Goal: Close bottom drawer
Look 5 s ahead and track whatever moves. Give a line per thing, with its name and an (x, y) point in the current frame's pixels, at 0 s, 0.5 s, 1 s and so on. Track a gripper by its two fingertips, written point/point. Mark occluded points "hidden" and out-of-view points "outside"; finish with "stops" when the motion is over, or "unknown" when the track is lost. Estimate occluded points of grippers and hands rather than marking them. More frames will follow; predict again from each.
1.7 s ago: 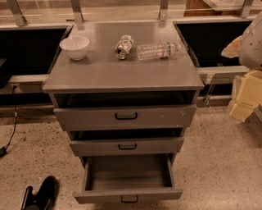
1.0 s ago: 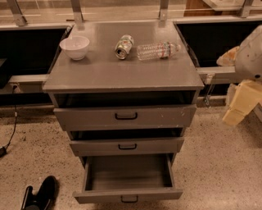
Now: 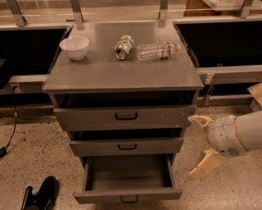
robot gripper: (188, 119)/(192, 176) (174, 132)/(175, 183) (164, 142)/(165, 190) (155, 150)/(159, 197) (147, 156)/(148, 202) (139, 161)/(136, 207) (137, 165)/(133, 208) (140, 173)/(135, 208) (144, 188)/(141, 207) (146, 199)/(145, 204) (146, 202)/(146, 205)

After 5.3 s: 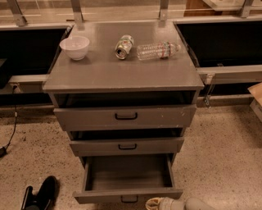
grey drawer with black handle: (128, 178) (128, 178) (128, 178) (128, 178) (128, 178) (128, 177) (128, 168) stops
robot gripper: (146, 204)/(146, 206) (144, 206)/(144, 208) (144, 203)/(144, 205) (145, 199)/(144, 203) (146, 198)/(143, 205) (146, 197)/(142, 208) (154, 184)/(142, 208) (152, 185)/(142, 208) (146, 189)/(142, 208) (145, 187)/(143, 197) (144, 184)/(144, 186)

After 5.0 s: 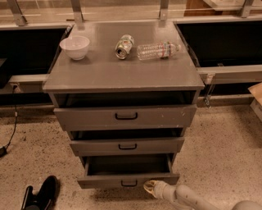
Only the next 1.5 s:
grey drawer with black handle: (128, 168) (128, 164) (128, 159) (128, 157)
robot gripper: (144, 184)/(144, 186) (146, 177)/(143, 189) (148, 170)/(142, 192) (150, 165)/(142, 194)

